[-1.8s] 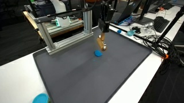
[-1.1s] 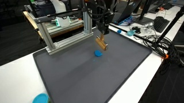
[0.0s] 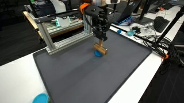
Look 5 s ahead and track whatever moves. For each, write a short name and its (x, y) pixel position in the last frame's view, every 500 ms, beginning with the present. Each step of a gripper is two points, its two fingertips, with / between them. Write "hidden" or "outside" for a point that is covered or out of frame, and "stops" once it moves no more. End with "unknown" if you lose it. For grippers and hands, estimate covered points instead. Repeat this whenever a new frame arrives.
wooden roller: (101, 47) (99, 49) (99, 48) (99, 49) (99, 49) (99, 49) (98, 49) (98, 49) (97, 50) (96, 50) (93, 51)
gripper: (103, 36)/(98, 34) (101, 39)/(97, 36) (102, 39)/(97, 36) (103, 39)/(98, 36) (103, 40)/(98, 37) (100, 41)/(96, 37) (99, 41)/(96, 38) (99, 41)/(96, 37) (98, 41)/(95, 38) (97, 41)/(94, 38) (95, 42)/(93, 38)

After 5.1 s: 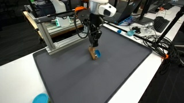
wooden roller: (93, 51) (75, 56) (84, 49) (95, 42) (96, 35) (93, 34) (91, 25) (85, 23) (83, 22) (81, 21) (80, 21)
gripper: (94, 42)/(92, 38) (78, 47)/(77, 43) (86, 45)/(85, 40) (99, 29)/(98, 26) (98, 20)/(99, 19) (93, 20)/(96, 19) (89, 10)/(93, 9) (81, 8)/(86, 7) (80, 9)/(85, 8) (78, 8)/(83, 7) (76, 8)/(81, 7)

